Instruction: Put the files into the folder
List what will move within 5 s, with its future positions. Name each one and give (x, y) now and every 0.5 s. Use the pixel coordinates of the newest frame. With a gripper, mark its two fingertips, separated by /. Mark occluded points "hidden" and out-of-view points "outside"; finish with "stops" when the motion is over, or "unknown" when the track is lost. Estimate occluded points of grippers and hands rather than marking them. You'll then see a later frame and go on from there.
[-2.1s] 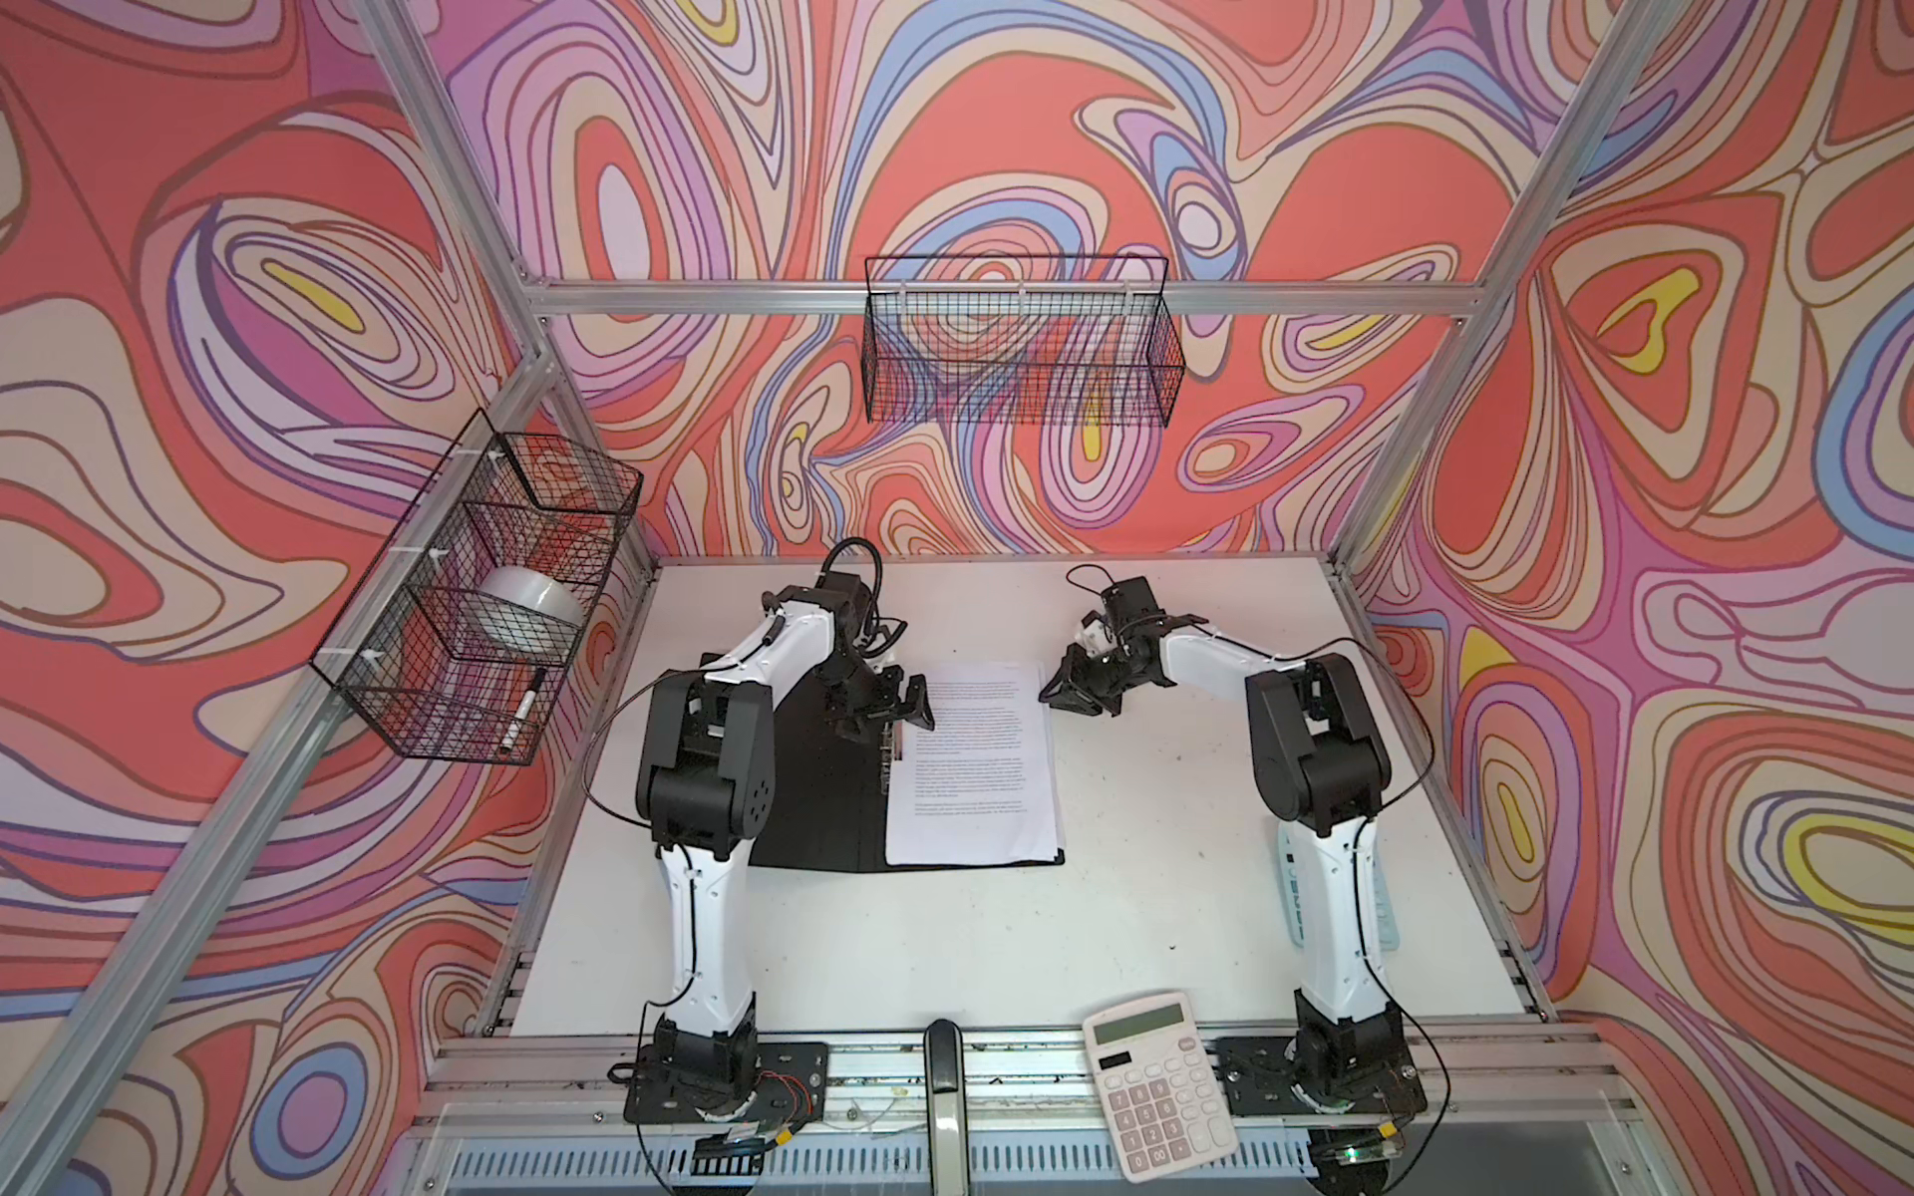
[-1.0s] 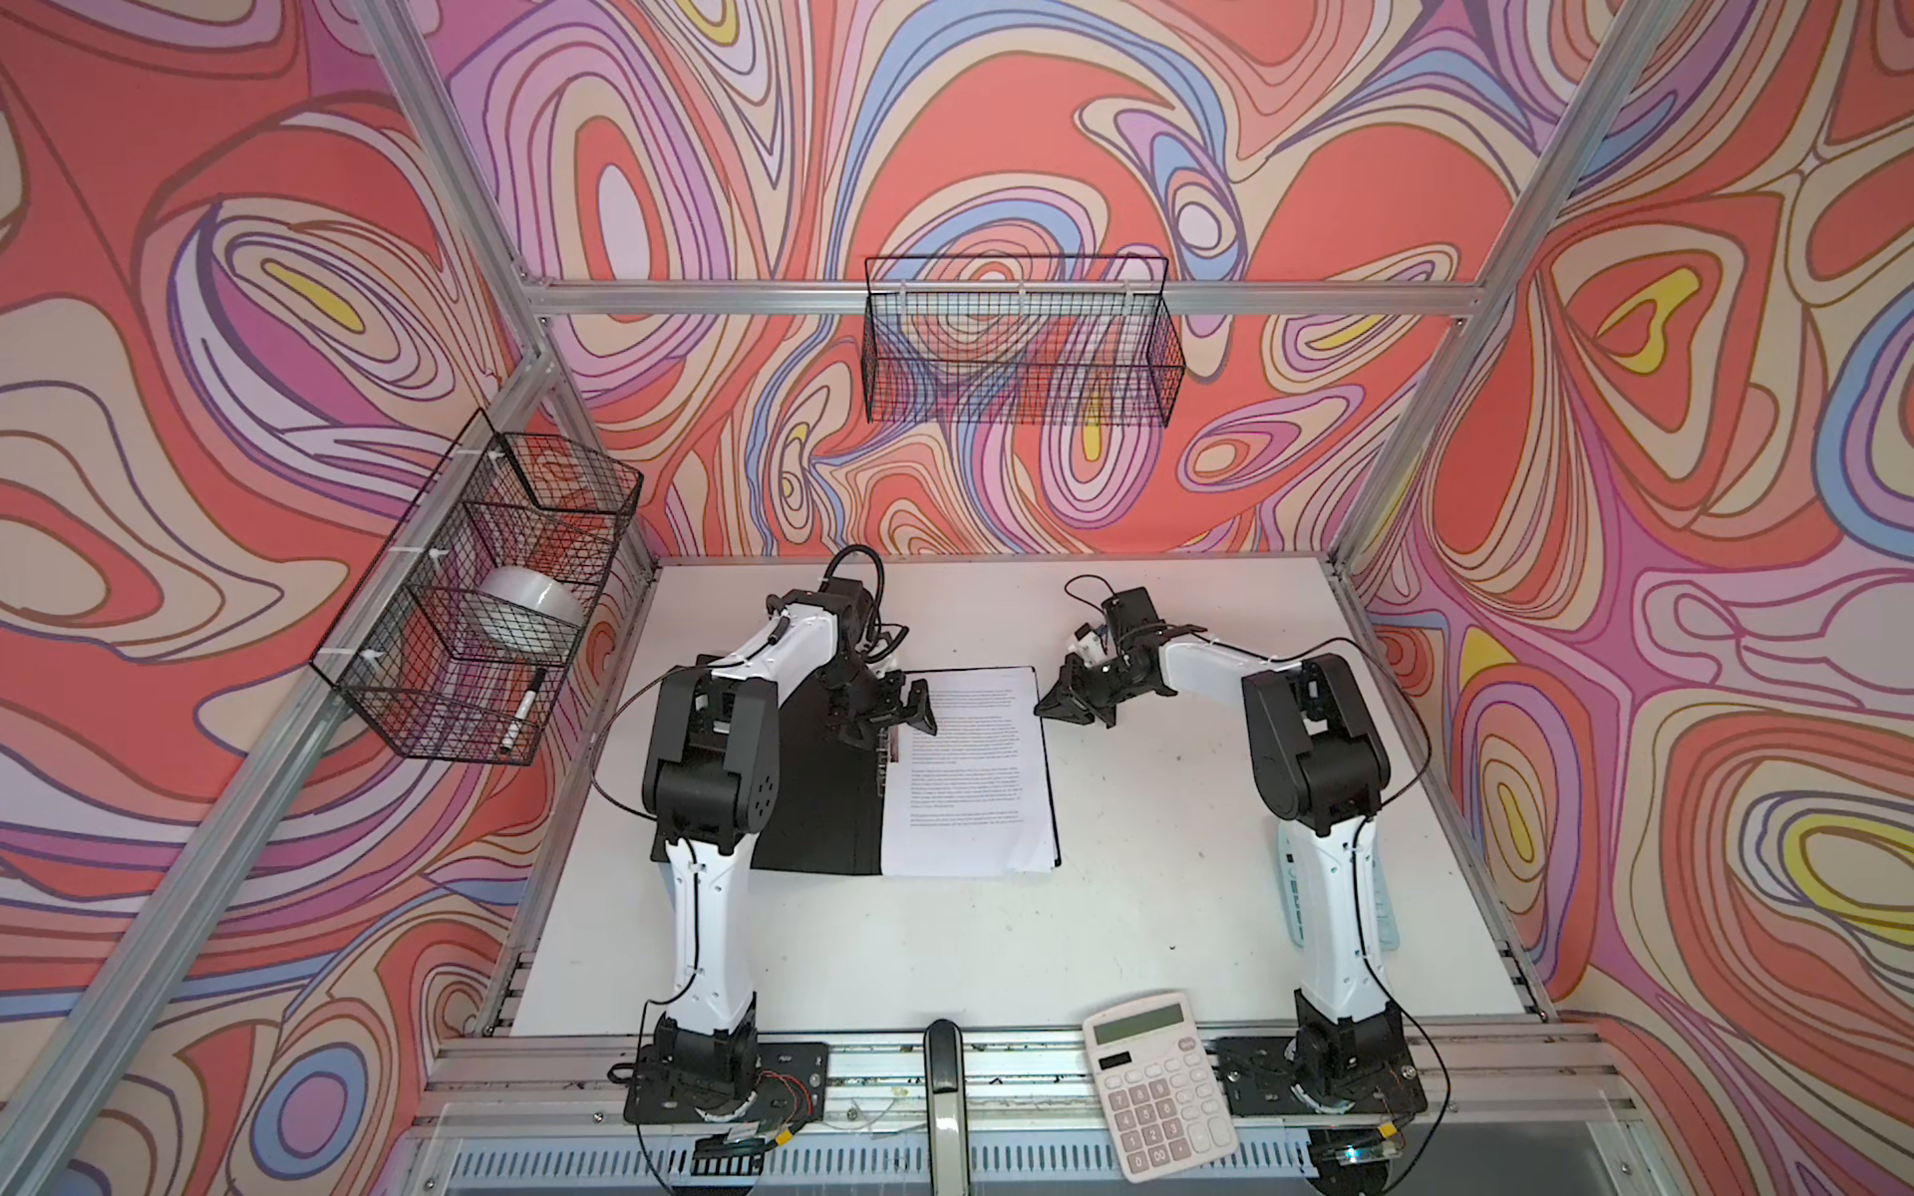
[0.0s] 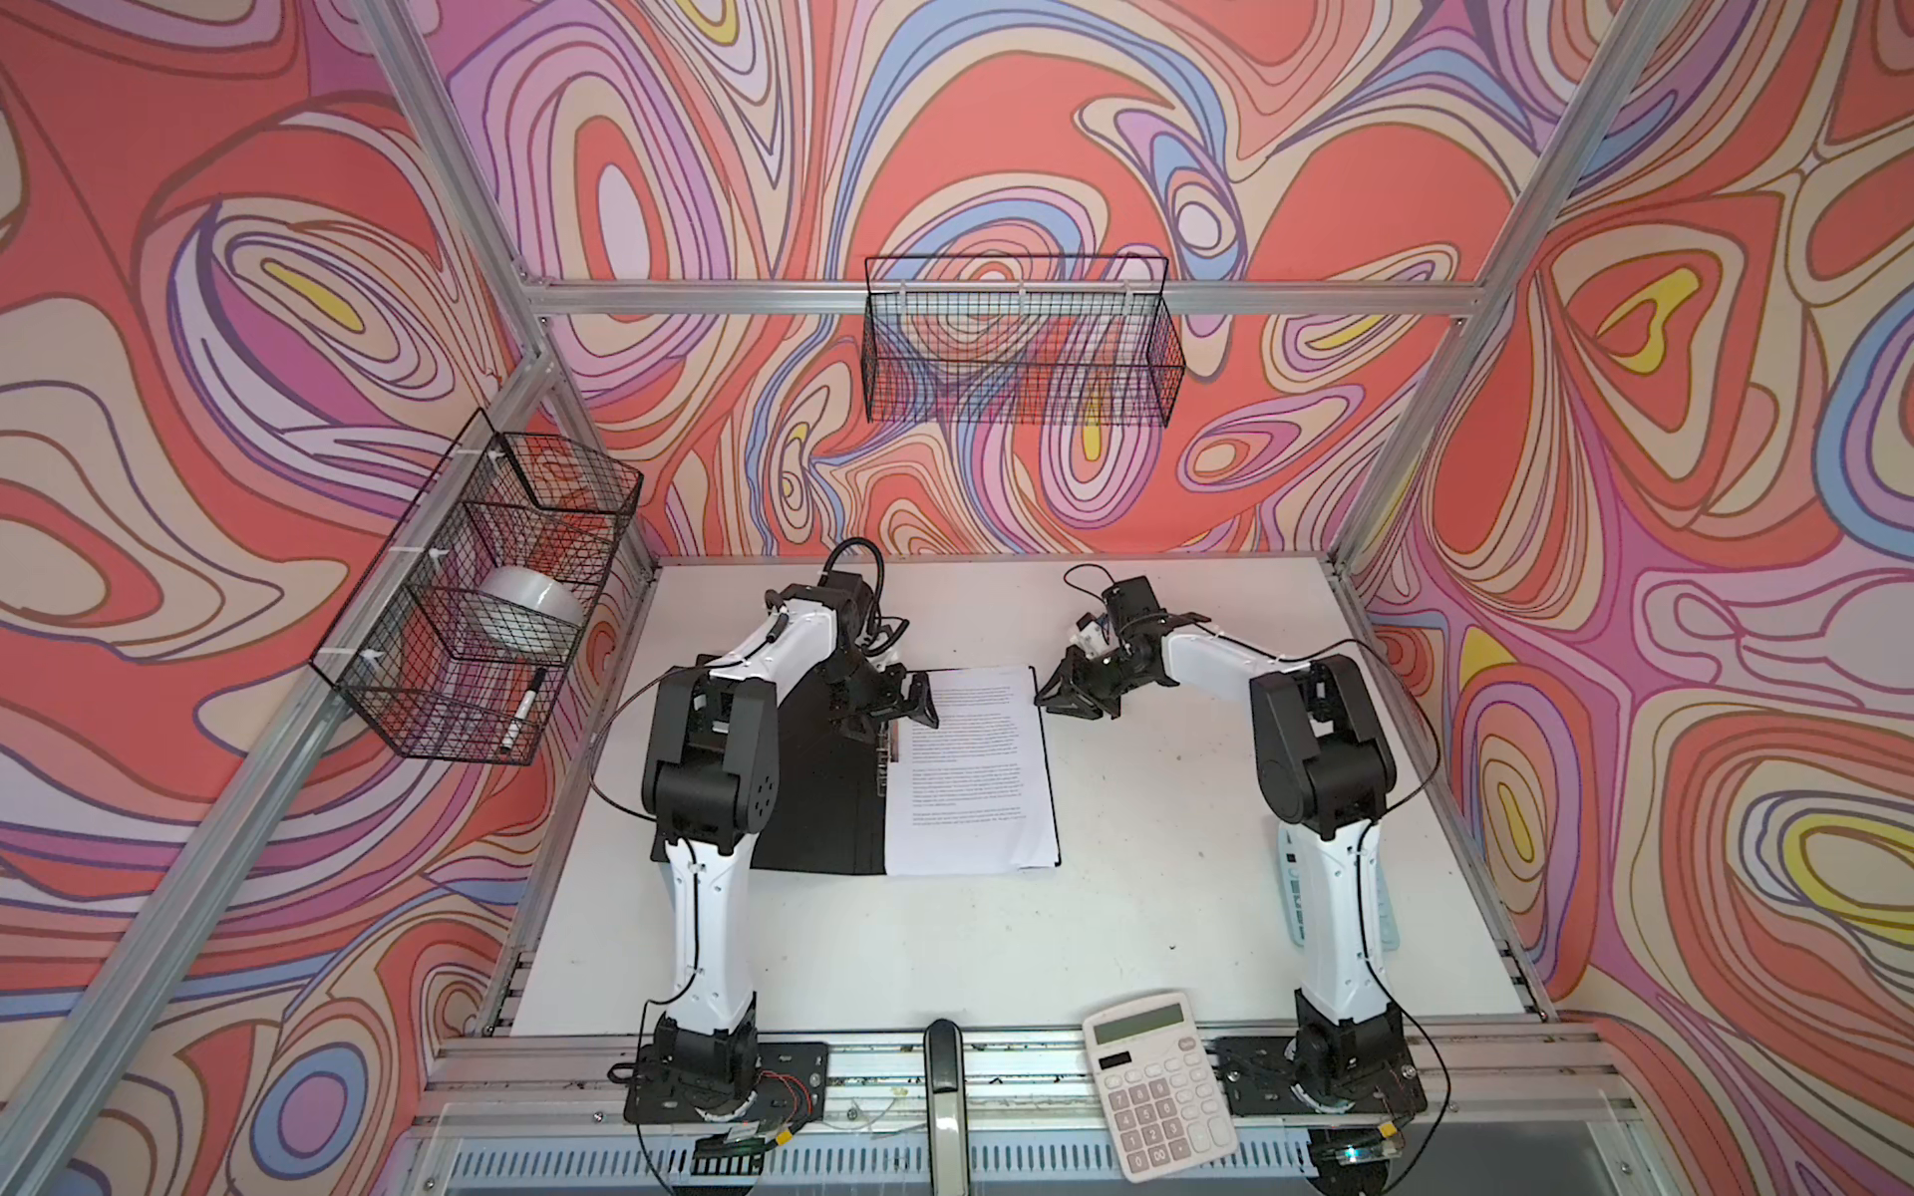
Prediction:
robot's left gripper: (875, 739)/(935, 725) (862, 676)/(926, 671) (820, 639)/(886, 629) (822, 647)/(886, 634) (823, 650)/(887, 636) (823, 654)/(887, 639) (823, 654)/(888, 640) (774, 649)/(847, 646) (732, 707)/(808, 715) (716, 712)/(791, 720) (830, 681)/(892, 685)
robot's right gripper: (1036, 700)/(1047, 708) (1029, 726)/(1038, 726) (1013, 884)/(1018, 882) (1017, 910)/(1021, 908) (998, 891)/(1002, 889) (989, 882)/(993, 880) (986, 881)/(991, 878) (969, 734)/(976, 732) (956, 658)/(963, 657) (961, 662)/(968, 662) (977, 659)/(981, 659)

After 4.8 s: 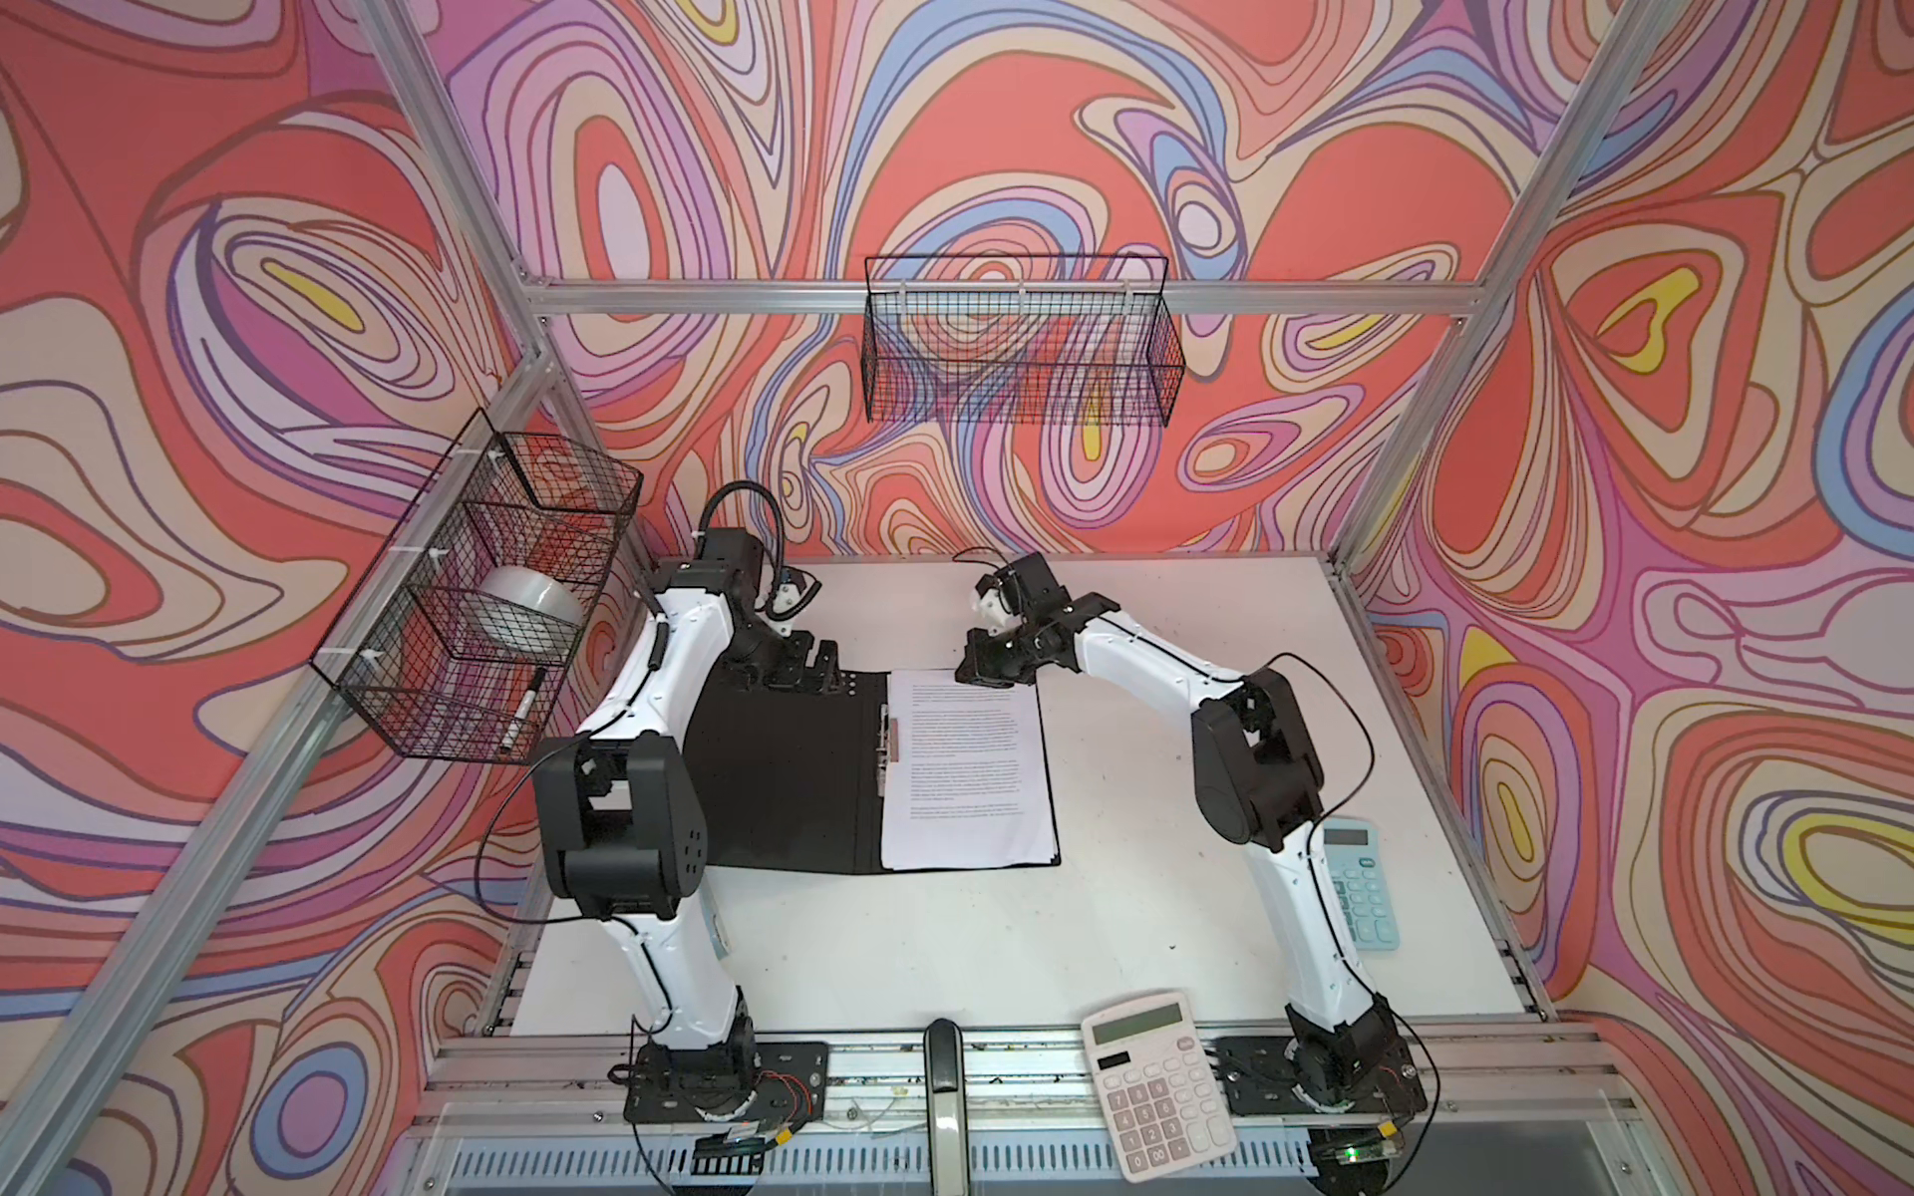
white printed paper sheets: (966, 768) (966, 768) (966, 768) (966, 768) (966, 768) (966, 768) (966, 768) (966, 768) (966, 768) (981, 767) (1018, 762)
black clip folder: (864, 765) (864, 765) (864, 765) (864, 765) (864, 765) (864, 765) (864, 765) (864, 765) (864, 765) (879, 765) (916, 765)
robot's left gripper: (772, 685)/(839, 688) (858, 705)/(915, 703) (875, 712)/(928, 705) (887, 710)/(937, 702) (897, 718)/(944, 706) (888, 721)/(936, 715) (737, 731)/(810, 727) (688, 739)/(765, 740) (663, 732)/(741, 734) (675, 751)/(750, 743) (724, 765)/(790, 745)
robot's right gripper: (957, 675)/(960, 675) (1011, 685)/(1016, 685) (1017, 697)/(1022, 698) (1017, 697)/(1022, 697) (1017, 697)/(1022, 697) (1011, 676)/(1016, 676) (934, 713)/(939, 713) stops

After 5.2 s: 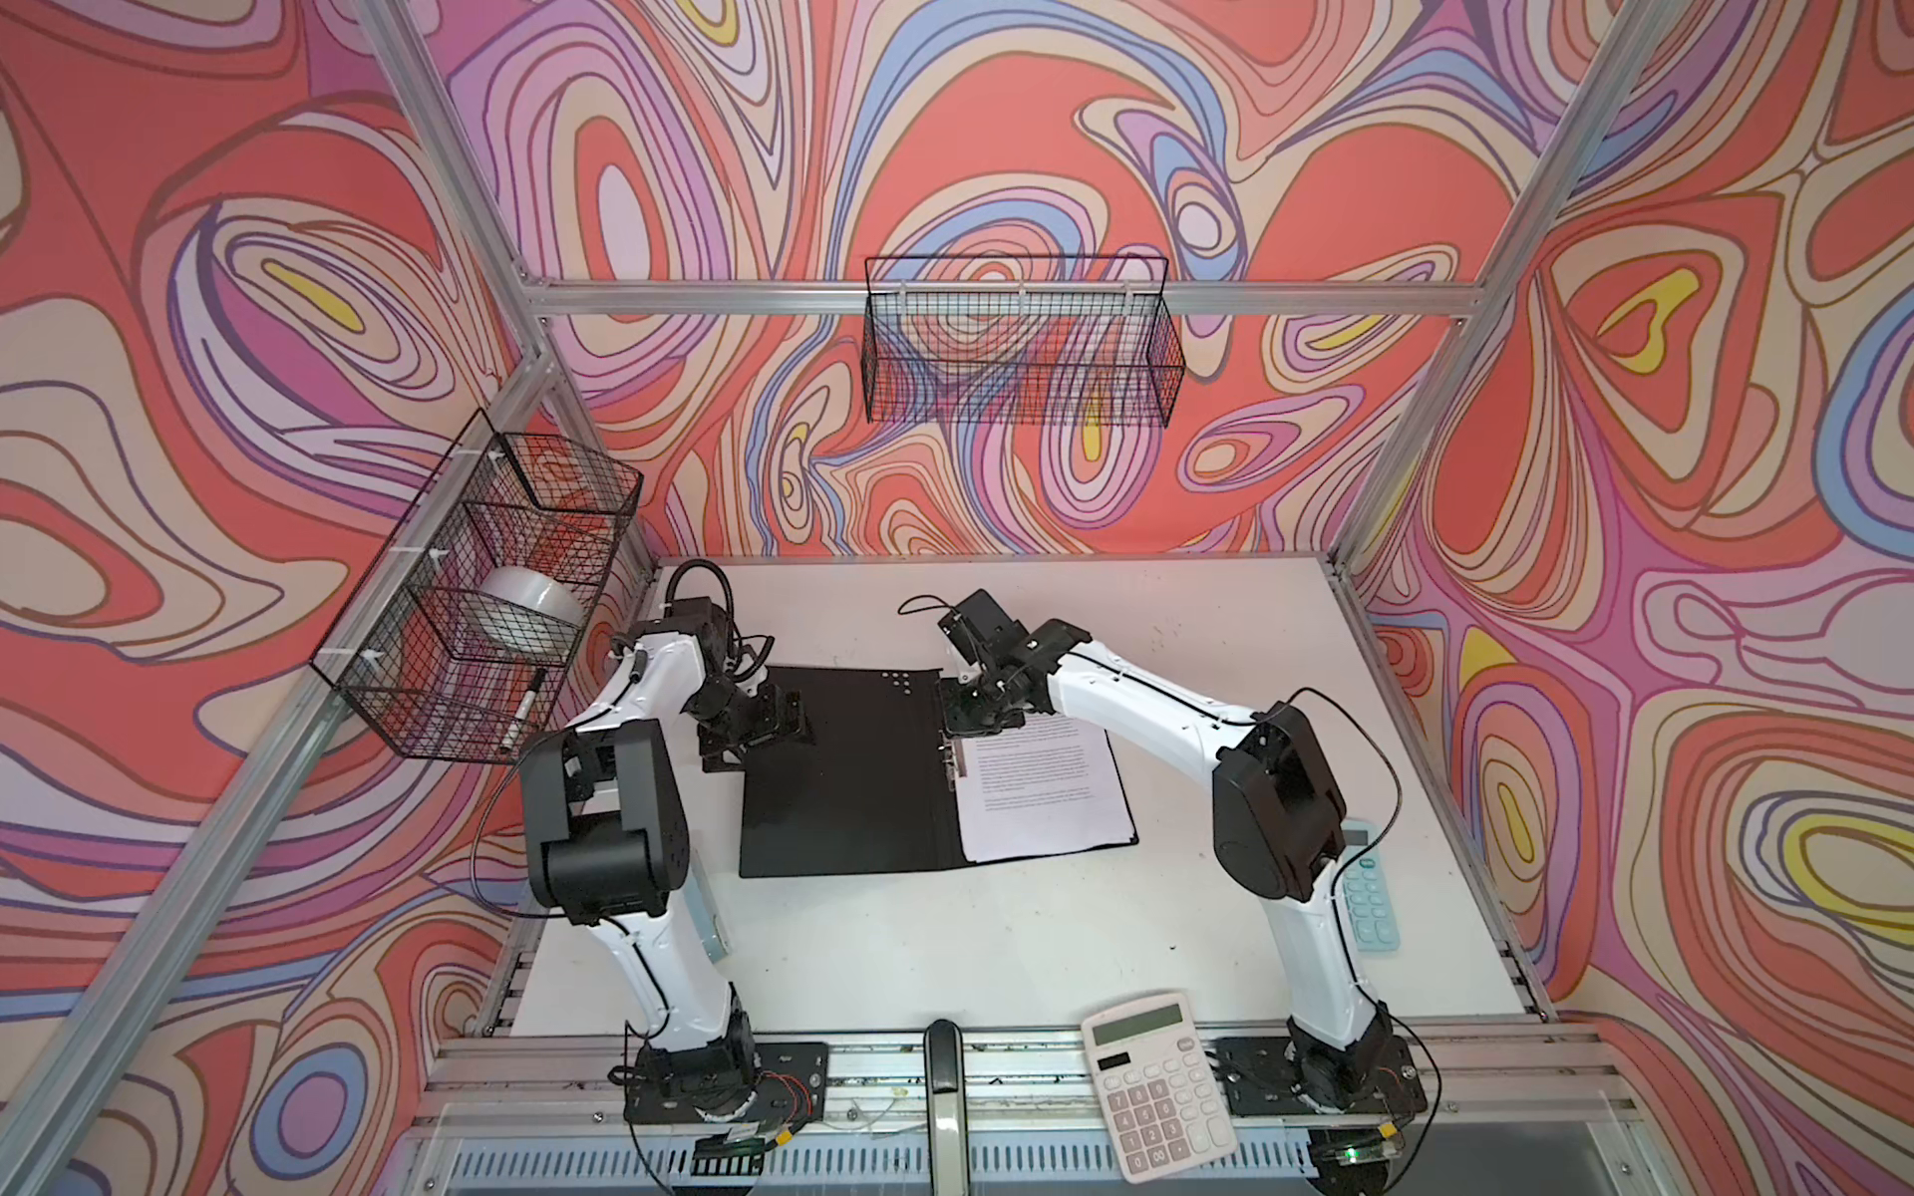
robot's left gripper: (752, 766)/(815, 742) (787, 777)/(848, 757) (766, 762)/(834, 748) (815, 713)/(881, 718) (826, 719)/(890, 725) (823, 727)/(886, 736) stops
robot's right gripper: (949, 723)/(954, 723) (966, 715)/(972, 715) (963, 725)/(970, 724) (973, 739)/(979, 738) (969, 726)/(974, 725) (979, 744)/(983, 743) (981, 746)/(984, 745) (986, 753)/(989, 752) (990, 764)/(992, 763) (992, 771)/(994, 770) (1002, 775)/(1004, 775)

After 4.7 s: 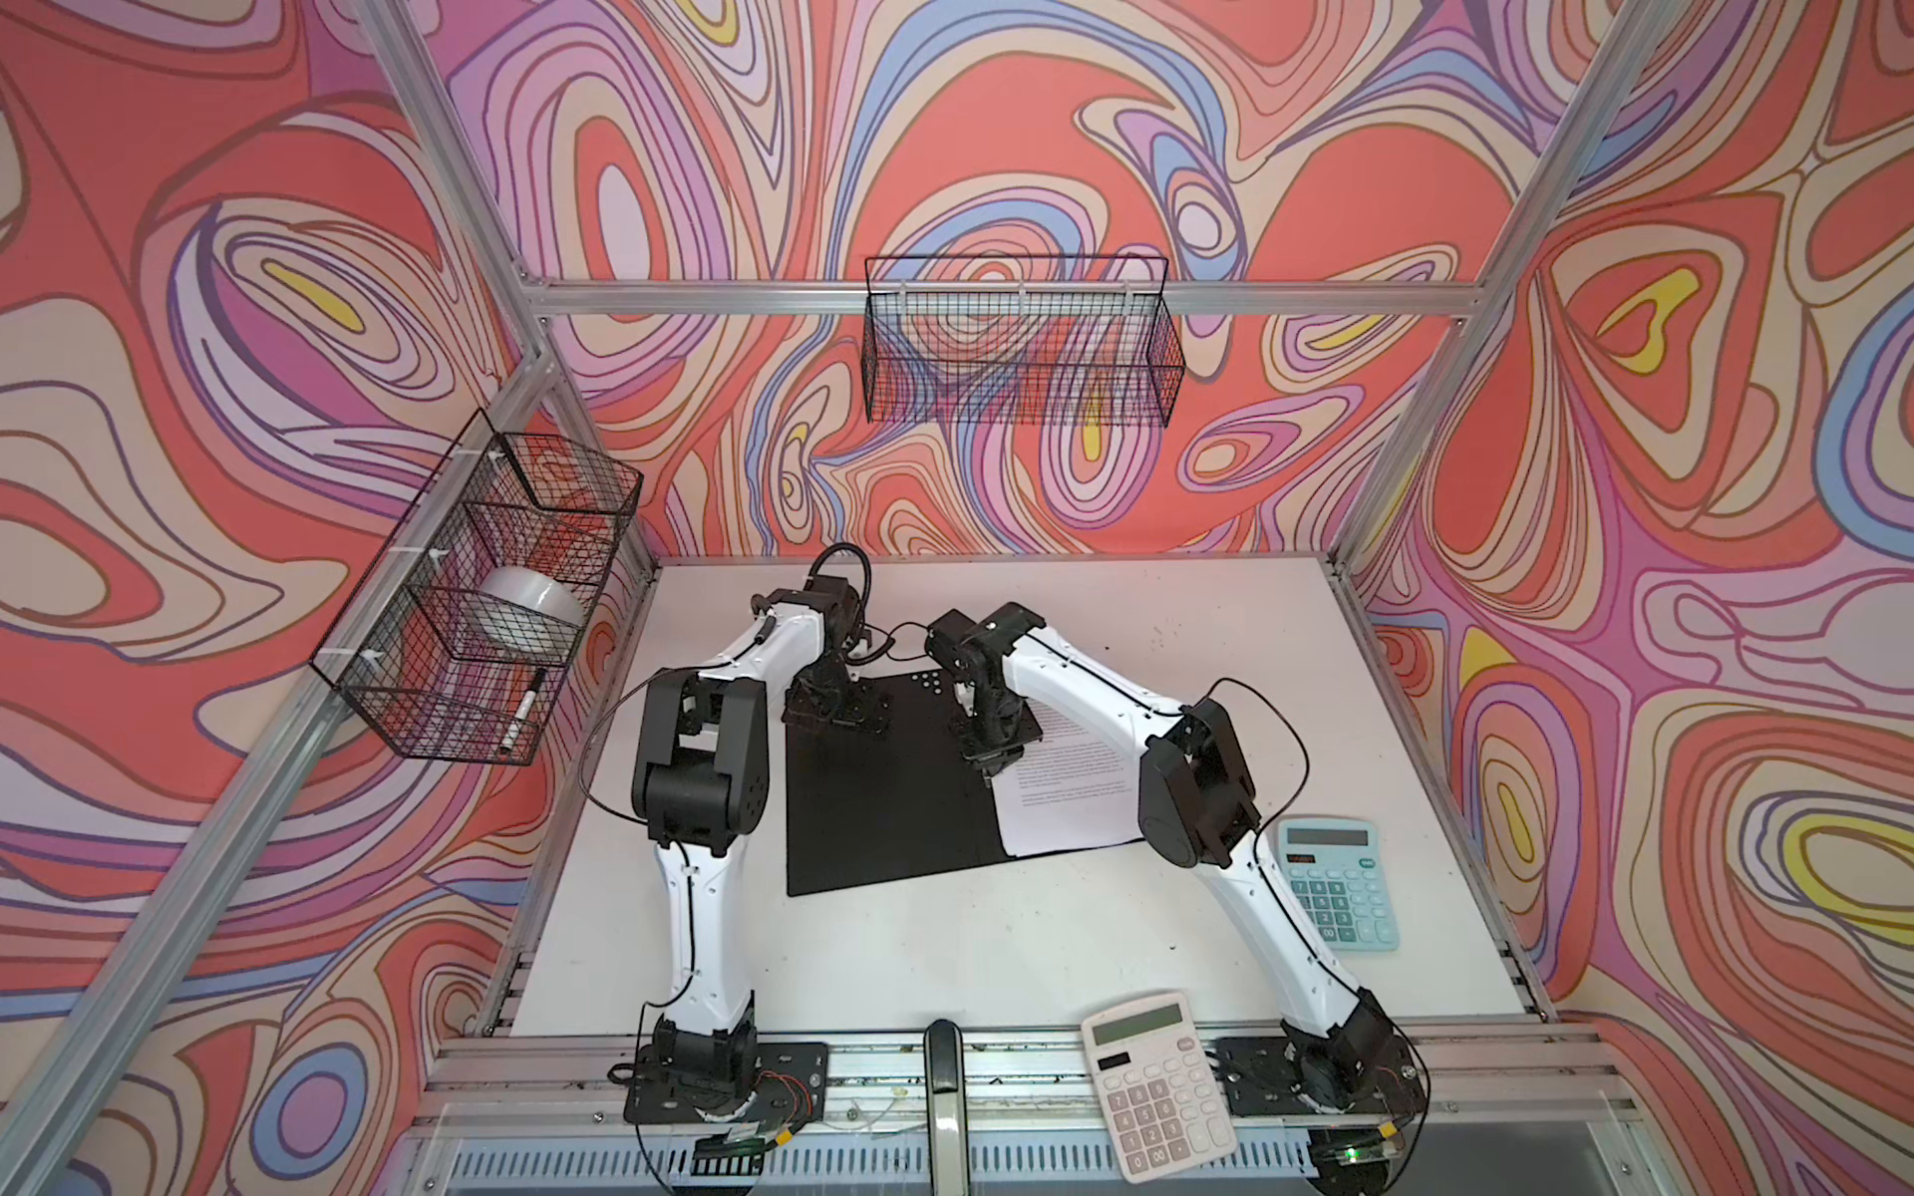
robot's left gripper: (820, 730)/(883, 739) (821, 731)/(884, 740) (856, 720)/(914, 720) (915, 694)/(962, 682) (947, 696)/(992, 683) (959, 697)/(1002, 682) (963, 696)/(1005, 681) (968, 699)/(1010, 683) stops
robot's right gripper: (993, 771)/(995, 770) (1000, 772)/(1005, 770) (988, 717)/(995, 715) (1008, 692)/(1014, 692) (1009, 710)/(1013, 710) (1059, 701)/(1065, 702) (1118, 660)/(1128, 666) (1108, 658)/(1118, 665) (1102, 658)/(1107, 661) (1097, 657)/(1107, 664) (1116, 621)/(1129, 629)

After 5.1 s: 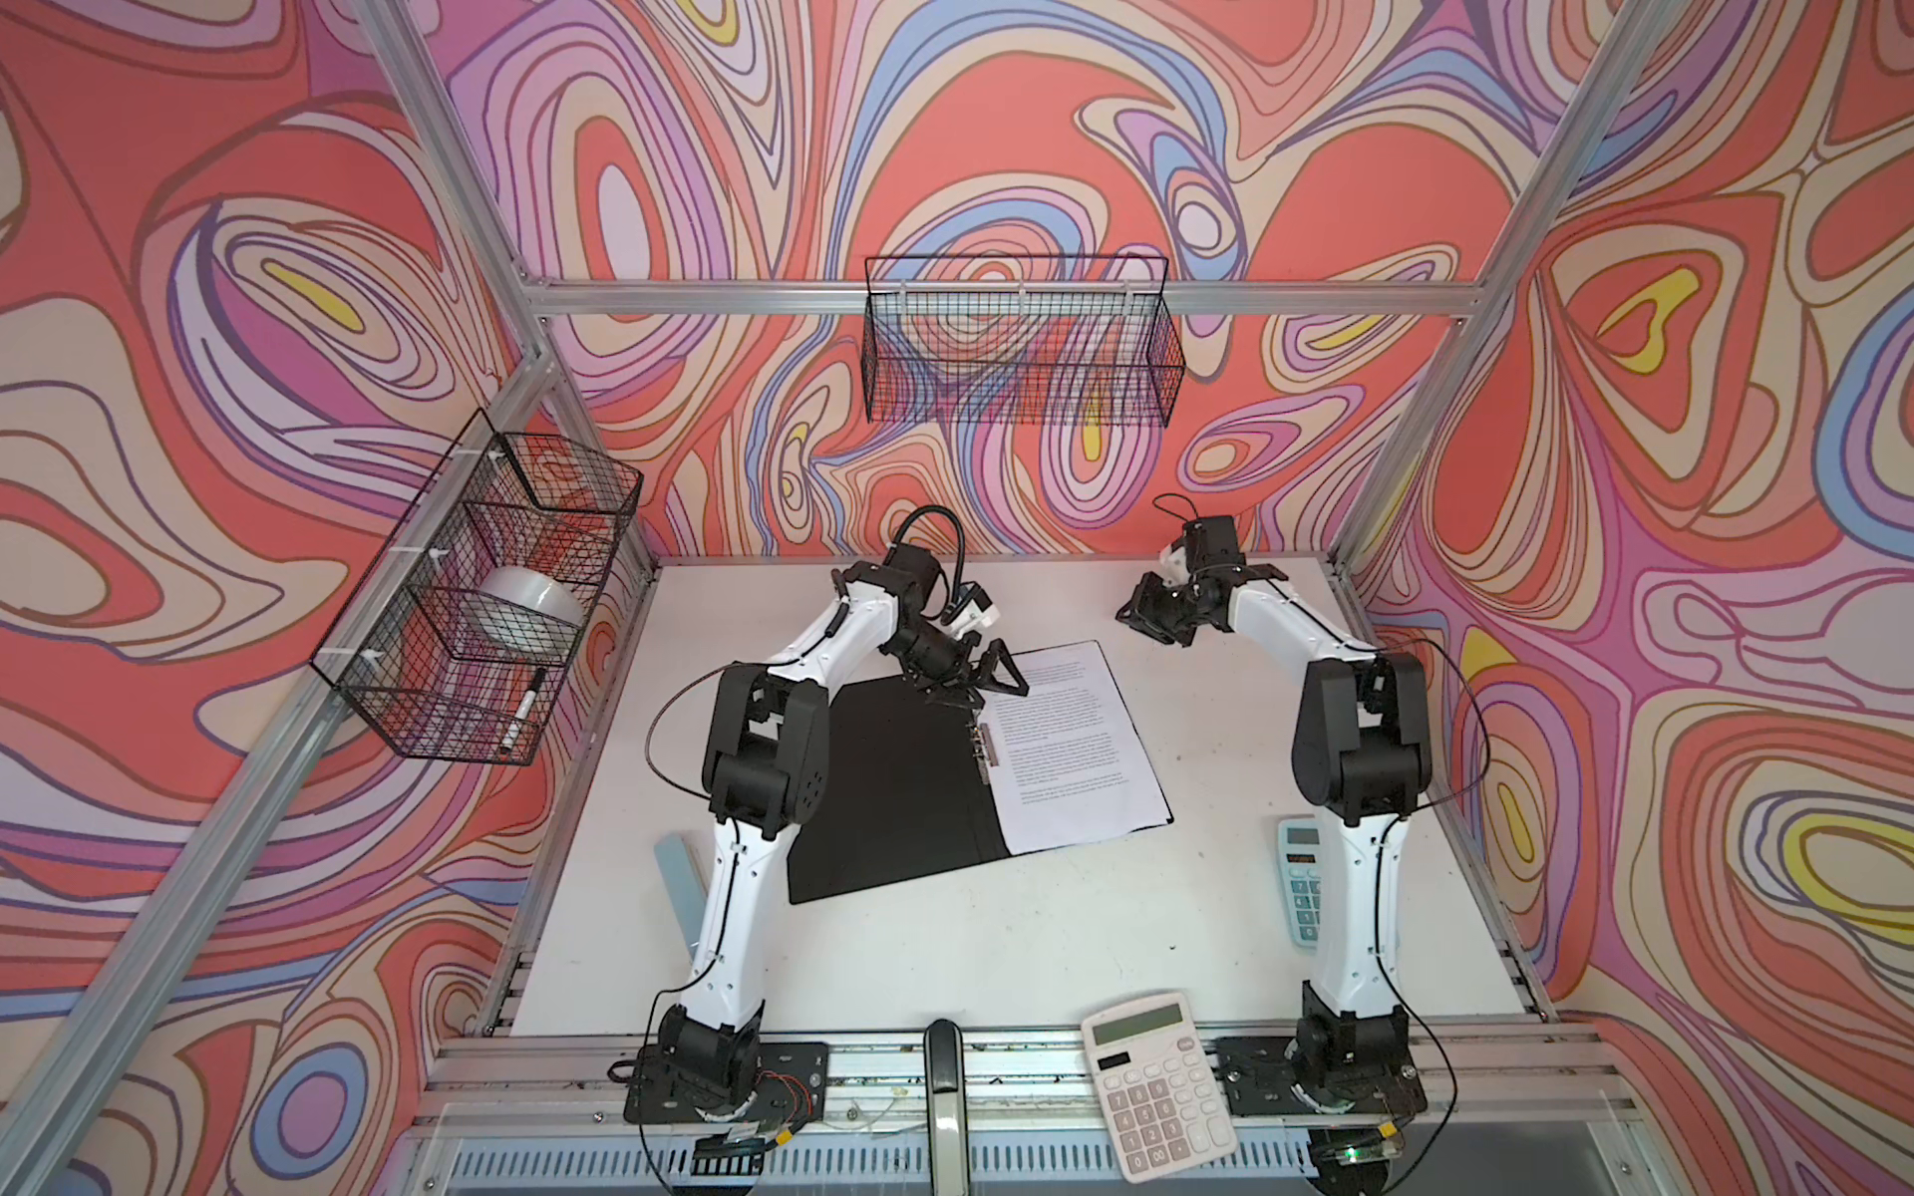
robot's left gripper: (986, 705)/(1026, 692) (967, 722)/(1010, 729) (817, 752)/(875, 765) (801, 744)/(855, 768) stops
robot's right gripper: (1119, 615)/(1131, 623) (1130, 604)/(1142, 610) (985, 667)/(994, 666) (973, 724)/(980, 722) (971, 731)/(978, 729) (971, 734)/(977, 732) (971, 742)/(975, 741) (974, 746)/(978, 745) (976, 752)/(978, 751) (979, 760)/(981, 760) (982, 767)/(983, 767)

